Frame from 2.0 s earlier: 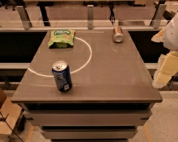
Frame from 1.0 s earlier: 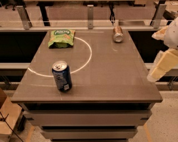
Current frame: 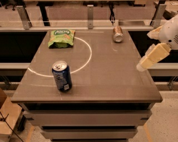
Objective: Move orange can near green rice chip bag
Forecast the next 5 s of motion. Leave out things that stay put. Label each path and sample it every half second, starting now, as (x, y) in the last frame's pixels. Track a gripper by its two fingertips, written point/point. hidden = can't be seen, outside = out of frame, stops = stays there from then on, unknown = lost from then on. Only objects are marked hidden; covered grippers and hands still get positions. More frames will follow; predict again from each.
robot gripper: (139, 68)/(142, 61) (135, 62)/(138, 55) (131, 55)/(134, 49) (126, 50)/(130, 44) (122, 47)/(126, 42) (118, 45)/(123, 40) (117, 44)/(120, 40) (113, 44)/(117, 40) (110, 43)/(115, 39) (108, 41)/(113, 38) (106, 39)/(112, 36)

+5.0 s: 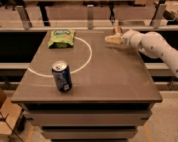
orange can: (118, 34) (116, 34) (116, 34) (113, 33) (103, 27) (98, 27) (93, 28) (88, 32) (83, 37) (79, 39) (75, 41)
robot gripper: (106, 39)/(112, 36) (109, 36)/(116, 34) (110, 36)/(118, 33) (109, 35)/(116, 31) (101, 31)/(107, 26) (96, 30)/(102, 25) (92, 31)/(97, 26) (87, 34)/(92, 29) (82, 39)/(87, 33) (78, 41)/(84, 35) (75, 44)/(80, 38)

